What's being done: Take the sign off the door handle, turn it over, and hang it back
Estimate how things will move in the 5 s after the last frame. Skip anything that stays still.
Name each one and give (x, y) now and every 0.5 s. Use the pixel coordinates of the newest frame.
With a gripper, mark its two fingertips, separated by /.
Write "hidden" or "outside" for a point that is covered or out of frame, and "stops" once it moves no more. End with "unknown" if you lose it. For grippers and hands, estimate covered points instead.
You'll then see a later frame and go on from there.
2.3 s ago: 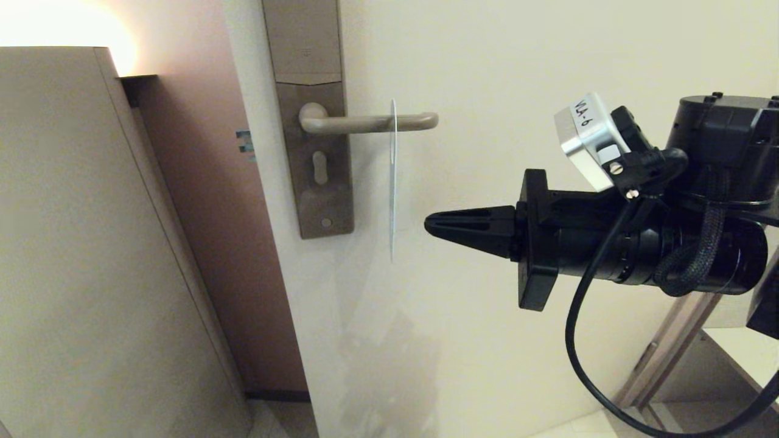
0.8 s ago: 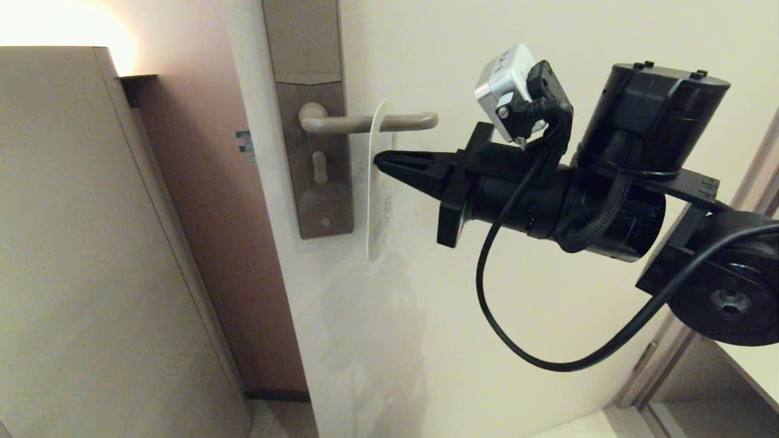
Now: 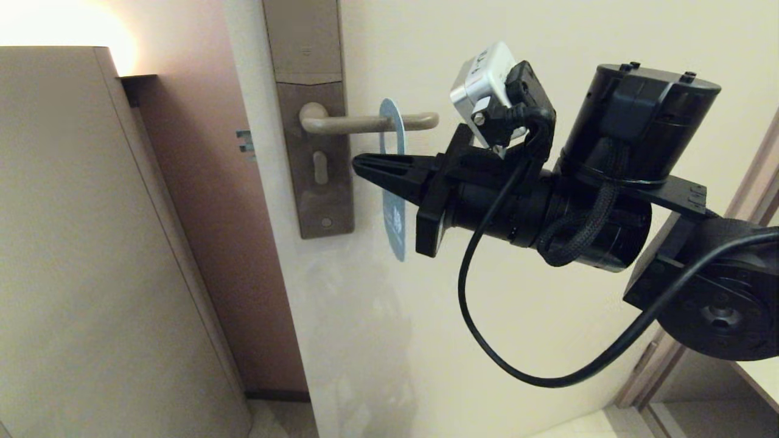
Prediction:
blue and white door hanger sign: (393, 181) (395, 180) (394, 181) (394, 181) (394, 181) (388, 181) (373, 180) (360, 178) (342, 179) (328, 183) (322, 181)
robot's right gripper: (354, 158)/(355, 157) (390, 141)/(391, 140) (426, 136)/(427, 135) (434, 162)/(435, 161) (410, 180)/(411, 179) (392, 172)/(393, 170) (359, 181)/(360, 179) (355, 165)/(356, 164) (349, 156)/(350, 155) (326, 160)/(327, 159) (304, 168)/(305, 167)

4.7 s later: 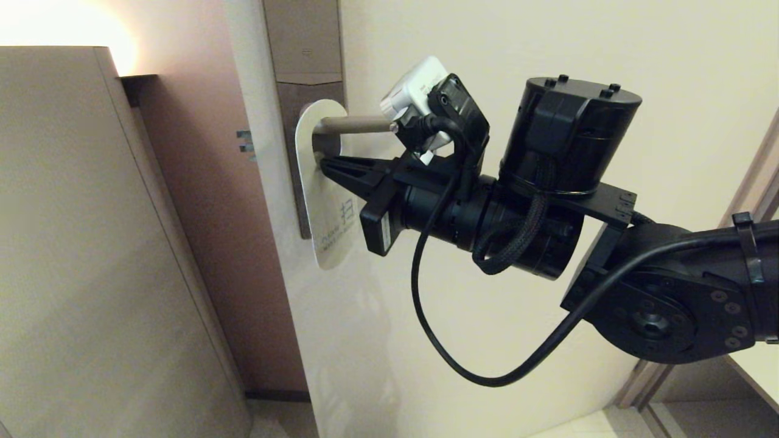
blue and white door hanger sign: (326, 183) (320, 180) (312, 174) (312, 171) stops
robot's right gripper: (322, 160)/(323, 159) (299, 176)/(300, 174) (293, 172)/(294, 171) (295, 169)/(296, 167) (299, 172)/(301, 170) (305, 175)/(307, 174) (319, 171)/(320, 170) (352, 180)/(353, 179) (397, 184)/(399, 183) (431, 175)/(432, 174) (431, 174)/(432, 174)

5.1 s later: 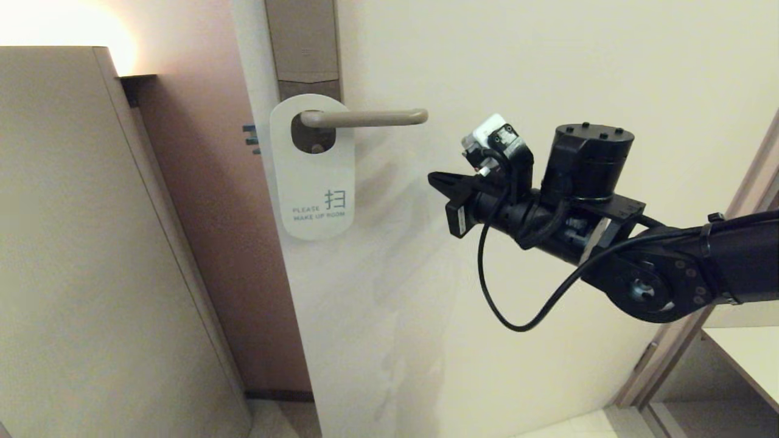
blue and white door hanger sign: (313, 167) (313, 168) (314, 167) (313, 165) (313, 161) (313, 159) (315, 154) (317, 148) (319, 142) (320, 138) (321, 135)
white door with lever handle: (494, 206) (494, 206) (494, 205) (495, 205) (496, 204) (497, 202) (500, 200) (502, 197) (505, 194) stops
robot's right gripper: (431, 174)/(432, 174) (426, 175)/(427, 174) (423, 178)/(424, 177) (427, 180)/(428, 179) (430, 177)/(431, 176) (433, 169)/(434, 169) (439, 165)/(440, 165) (445, 164)/(446, 164) (455, 163)/(456, 163) (460, 163)/(461, 163) (479, 127)/(480, 127)

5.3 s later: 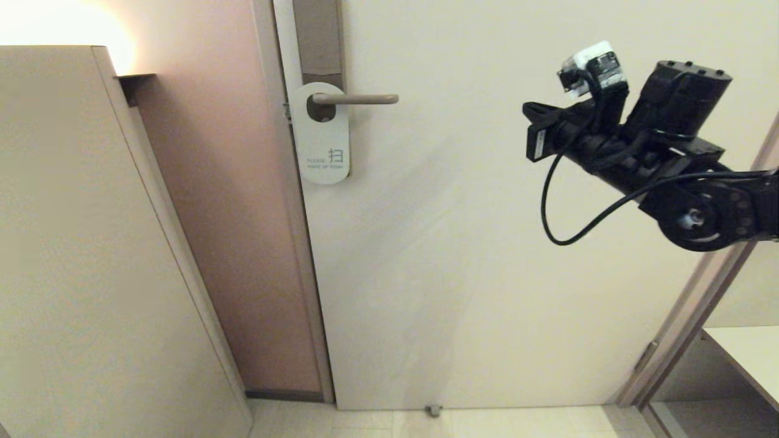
robot's right gripper: (525, 104)/(526, 103) (601, 118)/(603, 118) (670, 175)/(672, 174) (727, 316)/(729, 316) (734, 406)/outside outside outside outside outside stops

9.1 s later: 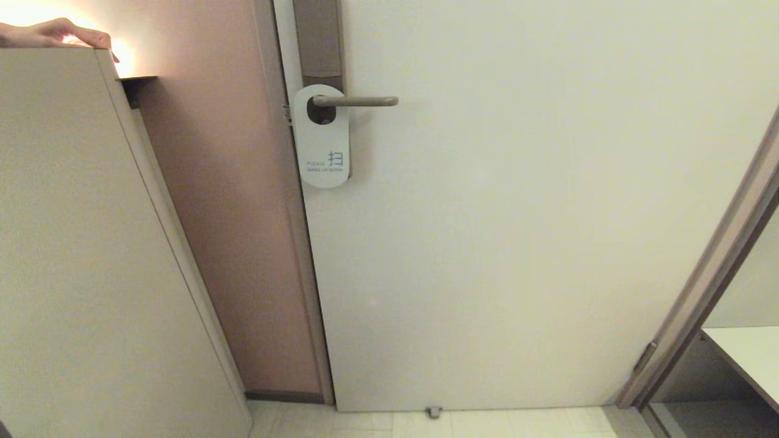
robot's left gripper: outside outside outside outside outside (37, 289)/(38, 289) (82, 256)/(84, 256) (149, 192)/(150, 192) (204, 175)/(205, 175) (231, 171)/(233, 171) (239, 166)/(262, 167)

